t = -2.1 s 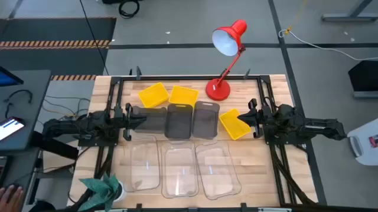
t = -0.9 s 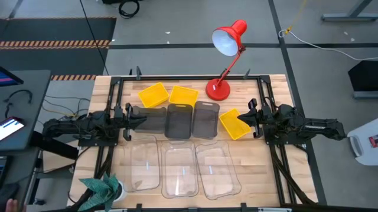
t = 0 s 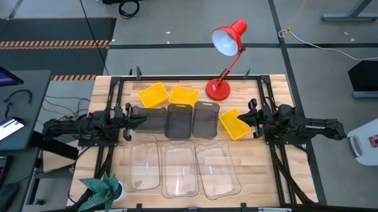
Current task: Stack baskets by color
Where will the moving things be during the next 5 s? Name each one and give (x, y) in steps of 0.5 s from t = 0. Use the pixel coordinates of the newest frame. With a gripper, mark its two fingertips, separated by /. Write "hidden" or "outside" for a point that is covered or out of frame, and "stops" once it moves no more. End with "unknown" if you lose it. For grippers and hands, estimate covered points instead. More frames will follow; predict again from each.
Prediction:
robot's right gripper: (237, 117)/(237, 116) (237, 117)/(237, 116) (239, 114)/(239, 114) (247, 97)/(247, 96) (239, 95)/(240, 94) (231, 110)/(231, 110) (226, 113)/(226, 113) (212, 131)/(212, 128) (205, 139)/(205, 134) (204, 141)/(205, 135) (206, 143)/(207, 138)

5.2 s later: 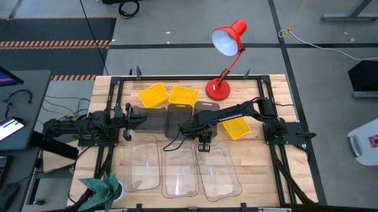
gray translucent basket: (206, 120) (206, 119) (205, 112) (197, 106) (181, 105) (177, 107) (180, 111) (183, 114) (188, 115) (188, 118) (188, 119)
dark gray translucent basket: (178, 122) (178, 122) (178, 122) (178, 122) (178, 122) (179, 122) (180, 121) (182, 121) (187, 120) stops
robot's right gripper: (206, 141)/(206, 138) (207, 140)/(207, 140) (208, 131)/(208, 131) (196, 128)/(196, 128) (181, 129)/(181, 129) (176, 127)/(176, 127) (182, 132)/(182, 132) (185, 136)/(185, 136) (191, 136)/(191, 136) (193, 137)/(193, 134) (191, 130)/(191, 124)

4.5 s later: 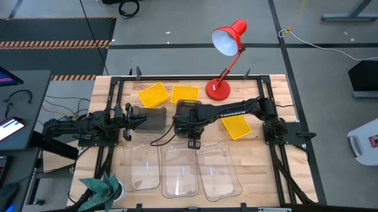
robot's left gripper: (147, 118)/(146, 119) (147, 118)/(147, 119) (147, 118)/(146, 119) (146, 117)/(146, 118) (146, 117)/(145, 118) (144, 119)/(143, 120) (145, 124)/(146, 127) (153, 123)/(155, 127) (158, 120)/(161, 123) (163, 121)/(167, 124) (162, 123)/(165, 126)
robot's right gripper: (193, 137)/(193, 134) (191, 130)/(191, 124) (189, 126)/(188, 120) (192, 120)/(193, 113) (201, 118)/(201, 111) (206, 119)/(206, 112) (206, 120)/(207, 113) (209, 118)/(210, 111) (217, 114)/(219, 108) (220, 114)/(221, 108) (220, 116)/(221, 109)

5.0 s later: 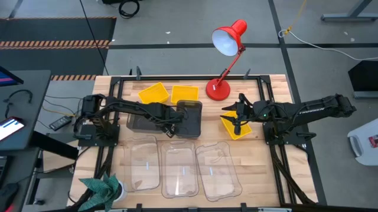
gray translucent basket: (146, 120) (156, 109) (166, 99) (175, 99) (182, 113) (185, 120) stops
yellow plastic basket: (154, 95) (156, 92) (159, 88) stops
robot's left gripper: (162, 123)/(165, 126) (162, 125)/(162, 126) (160, 120)/(160, 121) (183, 121)/(183, 121) (183, 135)/(184, 135) (180, 136)/(180, 138) (178, 128)/(178, 134) (175, 120)/(175, 126) (165, 116)/(166, 121) stops
robot's right gripper: (220, 116)/(221, 109) (220, 116)/(221, 109) (220, 116)/(221, 109) (220, 115)/(221, 109) (224, 117)/(225, 111) (225, 121)/(225, 115) (226, 124)/(226, 117) (226, 130)/(227, 124) (235, 137)/(235, 131) (242, 139)/(240, 134) (244, 139)/(242, 134)

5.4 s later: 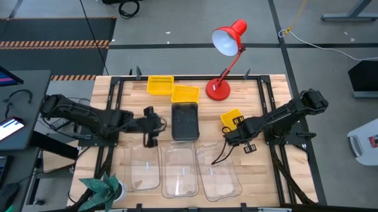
yellow plastic basket: (235, 124) (235, 121) (228, 114) (218, 100) (206, 87) (196, 84) (193, 85) (193, 86) (191, 88) (191, 88) (186, 86)
robot's left gripper: (165, 126)/(166, 131) (162, 122)/(163, 126) (164, 109)/(165, 113) (164, 99)/(166, 103) (175, 93)/(176, 97) (180, 87)/(181, 92) (184, 88)/(185, 93) (189, 93)/(189, 98) (185, 94)/(185, 99) (185, 97)/(184, 98) (178, 95)/(178, 95)
robot's right gripper: (242, 138)/(241, 135) (241, 136)/(241, 135) (236, 125)/(236, 124) (227, 112)/(227, 112) (218, 96)/(218, 95) (211, 90)/(211, 89) (206, 91)/(206, 91) (206, 92)/(206, 92) (205, 94)/(204, 94) (204, 94)/(203, 93) (206, 92)/(202, 89)

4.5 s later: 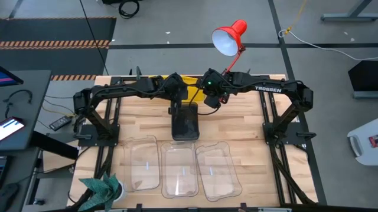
yellow plastic basket: (191, 88) (186, 85) (181, 83) (176, 82) (171, 81) (164, 81) (157, 80) (159, 82) (159, 87) stops
robot's left gripper: (184, 97)/(184, 98) (177, 94)/(177, 95) (168, 89)/(168, 90) (178, 92)/(178, 92) (175, 90)/(175, 90) (161, 90)/(161, 90) (154, 88)/(154, 88) (157, 92)/(157, 92) (158, 93)/(158, 95) (156, 91)/(158, 96) (166, 103)/(166, 107)
robot's right gripper: (204, 94)/(203, 93) (206, 92)/(203, 88) (218, 94)/(215, 88) (223, 102)/(220, 97) (223, 105)/(220, 99) (223, 106)/(221, 100) (222, 107)/(220, 101) (221, 108)/(219, 102) (221, 108)/(219, 102) (219, 109)/(217, 103) (209, 100)/(208, 94)

